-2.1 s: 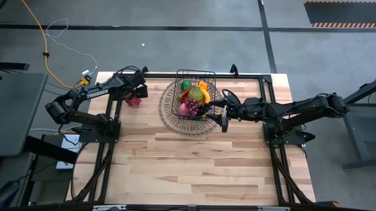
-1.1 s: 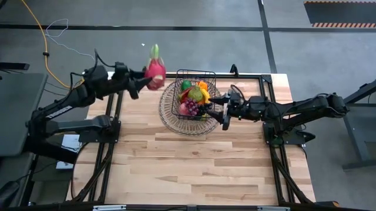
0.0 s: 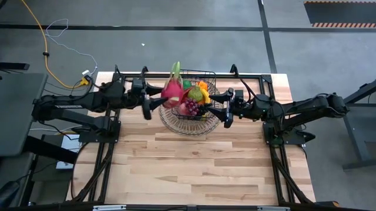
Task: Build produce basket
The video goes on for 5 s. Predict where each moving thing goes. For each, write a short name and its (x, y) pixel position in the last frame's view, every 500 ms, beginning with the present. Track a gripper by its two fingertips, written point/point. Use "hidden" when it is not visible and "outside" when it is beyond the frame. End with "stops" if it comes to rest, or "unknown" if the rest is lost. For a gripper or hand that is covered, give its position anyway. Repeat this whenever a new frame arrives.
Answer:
pink dragon fruit: (173, 90) (185, 78) (187, 80) stops
robot's left gripper: (166, 90)/(168, 98) (177, 77)/(184, 83) (183, 81)/(189, 86) (181, 77)/(189, 86) (175, 68)/(183, 79) (164, 96)/(164, 112) (159, 99)/(161, 116) (156, 93)/(158, 106) (151, 102)/(151, 103) (147, 109)/(147, 109) (145, 112)/(145, 112)

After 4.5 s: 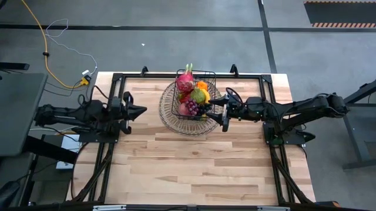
robot's left gripper: (147, 109)/(147, 109) (145, 112)/(145, 112) (147, 120)/(147, 120) stops
robot's right gripper: (205, 113)/(208, 102) (205, 113)/(208, 102) (206, 114)/(208, 103) (206, 114)/(208, 103) (213, 111)/(214, 108) (231, 111)/(231, 111) (235, 113)/(235, 113) (236, 115)/(236, 115) stops

